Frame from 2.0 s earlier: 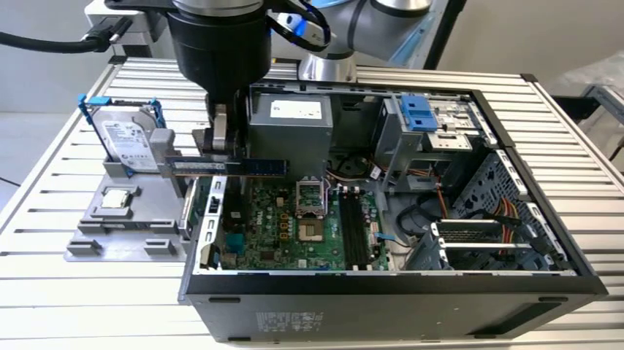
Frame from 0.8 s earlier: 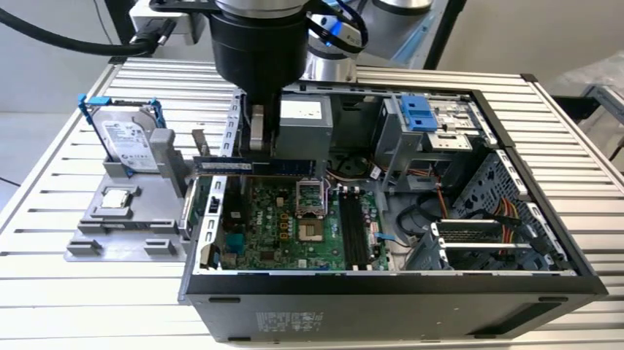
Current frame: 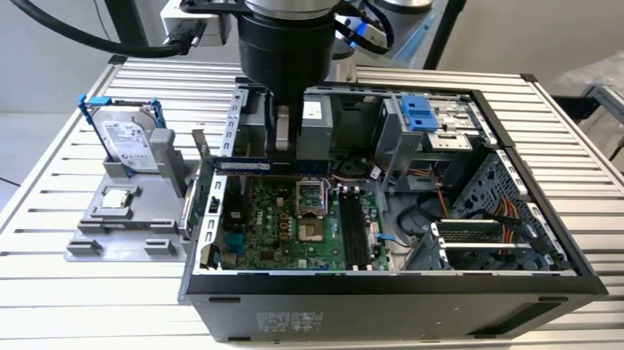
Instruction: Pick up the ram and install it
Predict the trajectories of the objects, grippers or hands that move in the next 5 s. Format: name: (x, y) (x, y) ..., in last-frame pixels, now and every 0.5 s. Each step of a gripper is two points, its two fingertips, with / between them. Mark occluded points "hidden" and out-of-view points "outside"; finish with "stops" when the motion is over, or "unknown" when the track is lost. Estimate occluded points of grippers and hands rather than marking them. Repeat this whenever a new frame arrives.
blue RAM stick: (275, 167) (286, 167) (297, 167) (307, 167) (319, 167) (331, 167) (344, 167) (355, 167) (363, 167) (370, 166) (375, 165)
gripper: (281, 169)/(281, 169) (292, 169)/(292, 169) (303, 169)/(303, 169) (313, 169)/(313, 169) (323, 169)/(323, 169) (337, 170)/(337, 170) (347, 170)/(347, 170) (357, 170)/(357, 170) (365, 169)/(365, 169) (370, 168)/(370, 168) (376, 167)/(376, 167)

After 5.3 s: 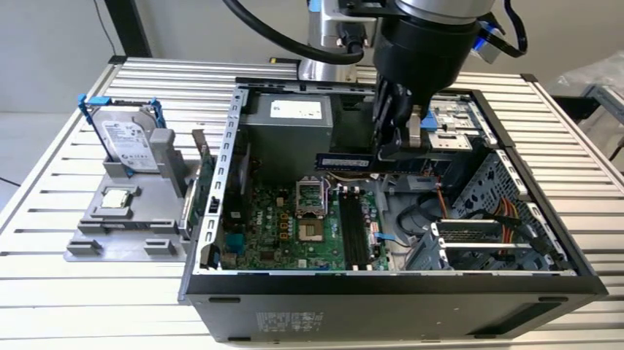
blue RAM stick: (378, 164) (381, 162) (384, 159) (387, 157) (389, 156) stops
gripper: (378, 166)/(378, 166) (379, 166)/(379, 166) (382, 163)/(382, 163) (385, 159)/(385, 159) (390, 158)/(390, 158) stops

